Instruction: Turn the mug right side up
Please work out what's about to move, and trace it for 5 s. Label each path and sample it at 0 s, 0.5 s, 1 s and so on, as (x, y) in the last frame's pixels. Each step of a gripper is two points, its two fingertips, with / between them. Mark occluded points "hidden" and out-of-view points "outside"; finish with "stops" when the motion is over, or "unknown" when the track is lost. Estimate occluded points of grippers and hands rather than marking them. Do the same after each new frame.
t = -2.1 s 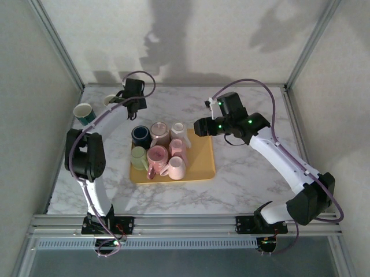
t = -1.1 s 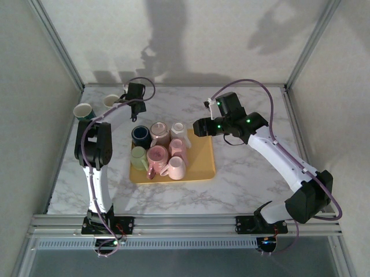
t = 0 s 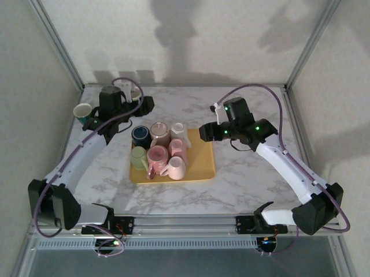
white faceted mug: (180, 133) (180, 133) (180, 133) (179, 133) (179, 132) (180, 132) (180, 132) (181, 126) (184, 116) (183, 96) (183, 80)
robot's left gripper: (137, 101)/(151, 99) (140, 131)/(153, 130) (143, 134)/(156, 134) (144, 136)/(156, 137) (142, 138)/(155, 137) (142, 139)/(155, 138) (143, 139)/(154, 137) (145, 135)/(155, 132) (153, 128)/(161, 124) (169, 120)/(171, 115) (172, 112)/(171, 107)
robot's right gripper: (201, 132)/(213, 129) (199, 148)/(206, 142) (190, 142)/(196, 140) (185, 141)/(191, 139) (187, 143)/(193, 140) (186, 143)/(191, 139) (187, 143)/(189, 141) (189, 141)/(191, 139) (190, 127)/(193, 126) (184, 109)/(186, 108) (181, 92)/(182, 92)

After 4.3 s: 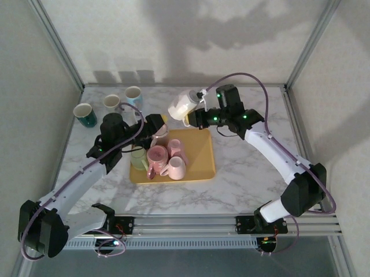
white faceted mug: (184, 106) (183, 81) (184, 77) (183, 78) (183, 79) (183, 80) (185, 80) (183, 77) (174, 73) hidden hidden
robot's left gripper: (162, 123)/(167, 118) (171, 114)/(171, 109) (171, 109)/(171, 103) (173, 104)/(173, 99) (176, 100)/(176, 95) (178, 95)/(179, 93) (180, 94)/(180, 94) (178, 93)/(179, 93) (168, 85)/(170, 85) (162, 89)/(164, 89) (159, 97)/(161, 97)
robot's right gripper: (187, 118)/(189, 118) (181, 97)/(182, 97) (182, 91)/(183, 92) (181, 91)/(182, 91) (180, 93)/(181, 94) (180, 93)/(180, 94) (181, 92)/(182, 94) (189, 101)/(194, 102) (201, 119)/(211, 117) stops

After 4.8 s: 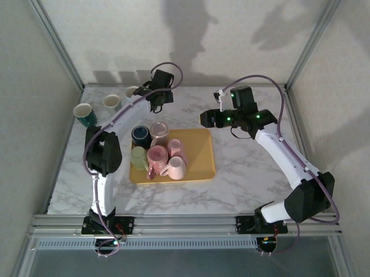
robot's left gripper: (162, 94)/(164, 94) (155, 96)/(156, 96) (155, 101)/(156, 101) (152, 94)/(161, 93) (142, 99)/(153, 97) (143, 131)/(153, 131) (146, 140)/(156, 140) (148, 139)/(157, 139) (149, 139)/(158, 138) (146, 136)/(155, 135) (145, 135)/(154, 135)
robot's right gripper: (201, 119)/(211, 118) (202, 118)/(212, 118) (203, 120)/(213, 120) (205, 122)/(215, 122) (209, 137)/(219, 137) (197, 160)/(205, 159) (187, 159)/(195, 157) (184, 159)/(194, 158) (190, 152)/(198, 150) (188, 155)/(196, 149) (183, 155)/(189, 148)

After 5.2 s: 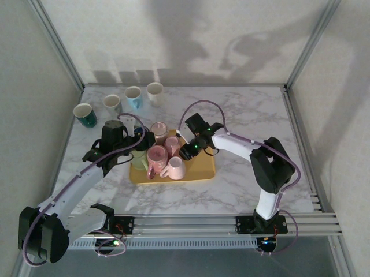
pink faceted mug: (173, 148) (175, 147) (176, 146) (178, 132) (181, 114) (184, 97) (183, 90) (181, 88) (178, 91) (175, 93) (176, 97)
robot's left gripper: (144, 135)/(154, 135) (144, 135)/(154, 135) (144, 135)/(154, 135) (147, 134)/(155, 133) (151, 127)/(157, 125) (158, 124)/(160, 121) (167, 119)/(164, 114) (172, 116)/(169, 112) (170, 111)/(168, 108) (169, 109)/(169, 109) (171, 111)/(172, 110)
robot's right gripper: (183, 155)/(190, 149) (182, 155)/(187, 150) (185, 153)/(186, 151) (192, 152)/(193, 150) (194, 134)/(196, 133) (188, 111)/(189, 111) (183, 103)/(184, 103) (180, 103)/(181, 103) (175, 109)/(175, 110) (173, 110)/(174, 110) (174, 113)/(179, 113)

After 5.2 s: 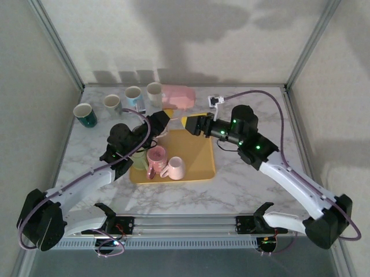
pink faceted mug: (177, 98) (155, 93) (125, 107) (119, 109) hidden hidden hidden (124, 117) stops
robot's left gripper: (171, 111)/(171, 111) (149, 105)/(151, 104) (124, 117)/(127, 116) (117, 119)/(119, 118) (122, 122)/(124, 122) (123, 123)/(125, 122) (119, 118)/(128, 117) (119, 111)/(129, 108) (137, 135)/(146, 134) (139, 139)/(148, 139) (140, 139)/(149, 139)
robot's right gripper: (182, 119)/(190, 117) (197, 133)/(209, 129) (194, 135)/(206, 131) (192, 136)/(205, 132) (193, 134)/(206, 130) (194, 134)/(207, 131) (197, 135)/(210, 131) (199, 141)/(212, 139) (186, 161)/(199, 162) (178, 163)/(193, 167) (177, 164)/(193, 167)

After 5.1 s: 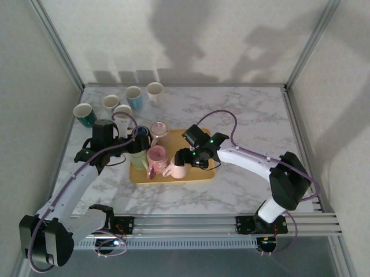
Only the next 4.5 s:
pale pink smooth mug: (177, 167) (184, 153) (185, 153) (185, 153) (186, 153) (187, 153) (187, 153) (188, 153) hidden hidden
robot's left gripper: (140, 139)/(149, 139) (143, 140)/(151, 139) (143, 138)/(151, 138) (142, 136)/(151, 136) (143, 137)/(151, 137) (150, 142)/(157, 143) (150, 143)/(157, 143) (150, 145)/(157, 145) (151, 145)/(158, 144) (154, 144)/(161, 143)
robot's right gripper: (179, 163)/(194, 165) (187, 147)/(201, 142) (187, 151)/(199, 152) (179, 155)/(189, 158) (180, 157)/(189, 159) (189, 157)/(194, 157) (182, 157)/(191, 159) (187, 160)/(194, 161) (188, 159)/(194, 159) (190, 157)/(194, 157)

